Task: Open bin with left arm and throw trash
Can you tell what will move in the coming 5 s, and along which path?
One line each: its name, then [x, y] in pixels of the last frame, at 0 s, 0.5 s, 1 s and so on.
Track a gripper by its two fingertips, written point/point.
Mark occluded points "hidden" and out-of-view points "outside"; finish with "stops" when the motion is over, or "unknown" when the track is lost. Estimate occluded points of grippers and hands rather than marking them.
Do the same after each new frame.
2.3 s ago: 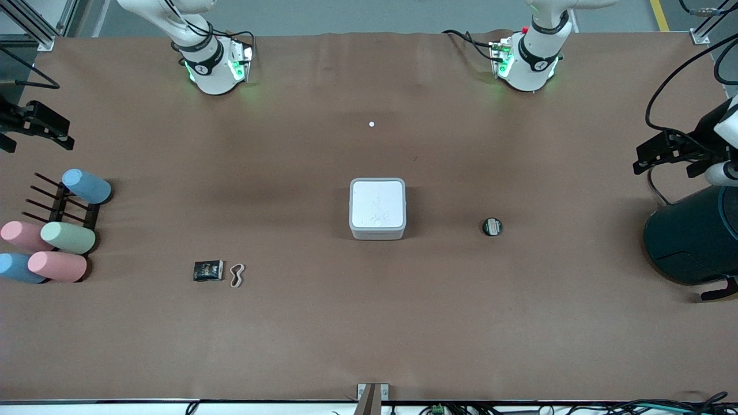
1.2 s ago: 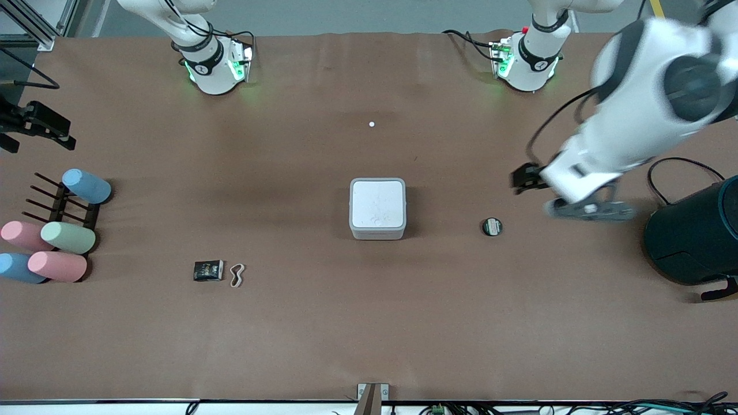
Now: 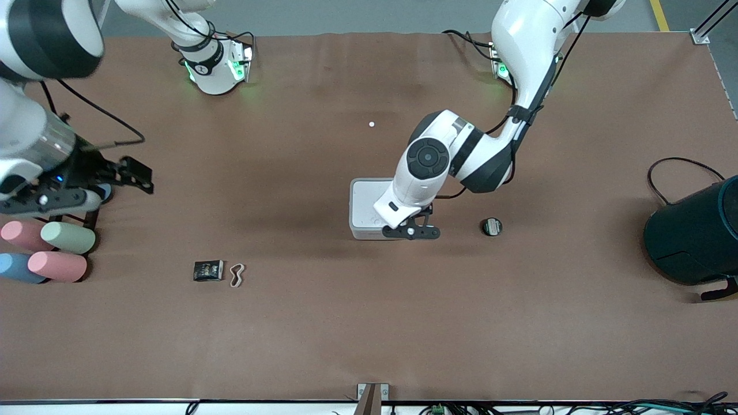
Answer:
white bin lid: [377, 204] [377, 204] [377, 204] [377, 184] [377, 176] stops
beige rubber band: [238, 276] [238, 276] [238, 276] [238, 276] [238, 276] [238, 276] [238, 276] [238, 276] [238, 276] [238, 276] [255, 276]
robot's left gripper: [401, 218]/[401, 218] [379, 219]/[380, 219] [376, 221]/[376, 221] [381, 225]/[382, 225] [459, 244]/[471, 244] [458, 244]/[491, 246] [482, 249]/[513, 249] [476, 238]/[507, 239] [478, 230]/[507, 231] [487, 230]/[504, 231] [495, 230]/[513, 231]
robot's right gripper: [106, 196]/[150, 190] [172, 242]/[211, 238] [200, 261]/[235, 258] [209, 275]/[242, 273] [204, 281]/[236, 281] [215, 279]/[244, 278] [224, 278]/[247, 277] [231, 278]/[244, 278] [233, 278]/[242, 278] [235, 279]/[240, 279] [251, 280]/[254, 280]

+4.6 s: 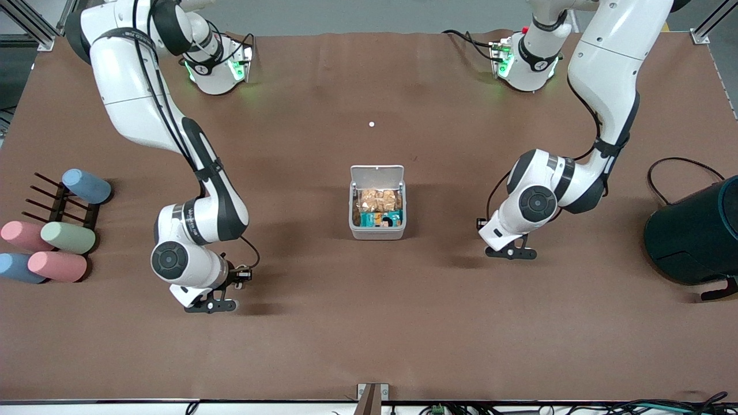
beige rubber band: [239, 276] [260, 277] [324, 238] [375, 206] [387, 199] [391, 199] [391, 199] hidden hidden hidden hidden
robot's left gripper: [487, 230]/[504, 231] [499, 231]/[518, 233] [509, 238]/[529, 240] [503, 239]/[523, 242] [492, 237]/[513, 241] [467, 235]/[488, 237] [412, 220]/[432, 220] [383, 223]/[403, 223] [369, 218]/[389, 218] [371, 213]/[392, 212] [371, 216]/[405, 215]
robot's right gripper: [236, 279]/[240, 279] [259, 278]/[262, 278] [325, 243]/[328, 244] [371, 205]/[374, 205] [370, 200]/[383, 201] [342, 210]/[375, 213] [261, 250]/[297, 249] [217, 269]/[254, 266] [193, 291]/[227, 277] [189, 299]/[213, 272] [179, 303]/[193, 271]

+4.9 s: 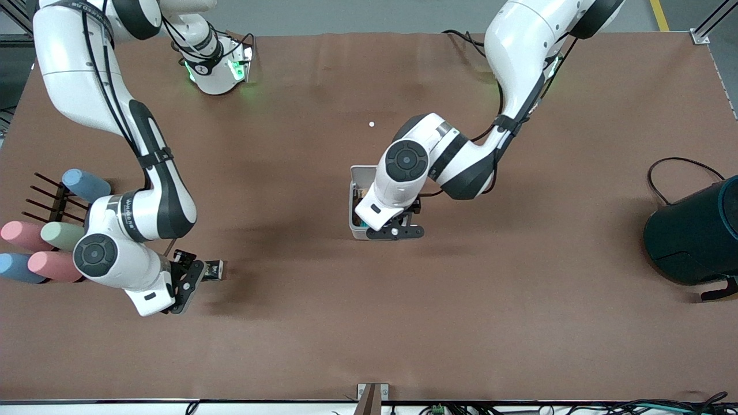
small black packet: [208, 271] [208, 271] [208, 271] [208, 271] [208, 271] [208, 272] [215, 272] [254, 260] [314, 229] [351, 203] [366, 195]
robot's left gripper: [369, 215]/[402, 214] [420, 229]/[457, 228] [514, 221]/[558, 219] [588, 186]/[638, 186] [627, 165]/[677, 166] [621, 153]/[671, 154] [648, 143]/[698, 144] [654, 148]/[703, 149] [663, 156]/[712, 155] stops
robot's right gripper: [177, 302]/[193, 270] [193, 301]/[200, 270] [201, 296]/[205, 266] [204, 292]/[207, 263] [203, 290]/[205, 265] [205, 281]/[205, 274] [209, 275]/[210, 268] [249, 268]/[251, 261] [310, 232]/[314, 226] [349, 197]/[355, 191] [364, 192]/[370, 187]

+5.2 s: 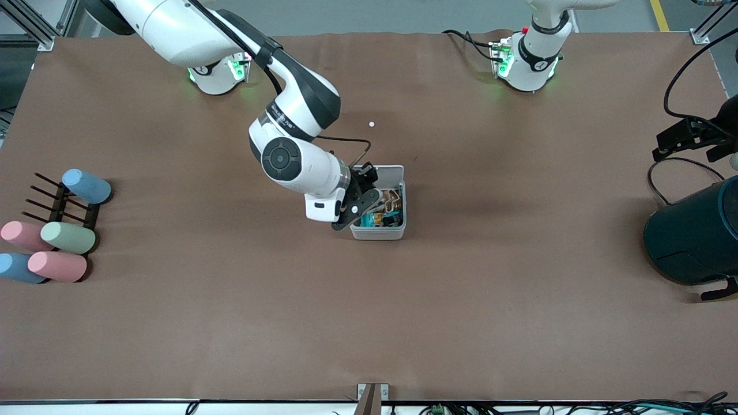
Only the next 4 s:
robot's left gripper: [657, 157]/[707, 157] [656, 158]/[706, 158] [656, 158]/[706, 158] [656, 158]/[706, 158] [653, 158]/[704, 159] [655, 158]/[707, 159] [653, 158]/[705, 159] [640, 160]/[692, 163] [639, 165]/[690, 167]
robot's right gripper: [359, 197]/[372, 186] [336, 214]/[364, 194] [276, 243]/[307, 225] [203, 232]/[239, 218] [127, 210]/[171, 202] [53, 183]/[104, 181] [41, 147]/[94, 146] [28, 156]/[78, 155] [31, 157]/[81, 155]

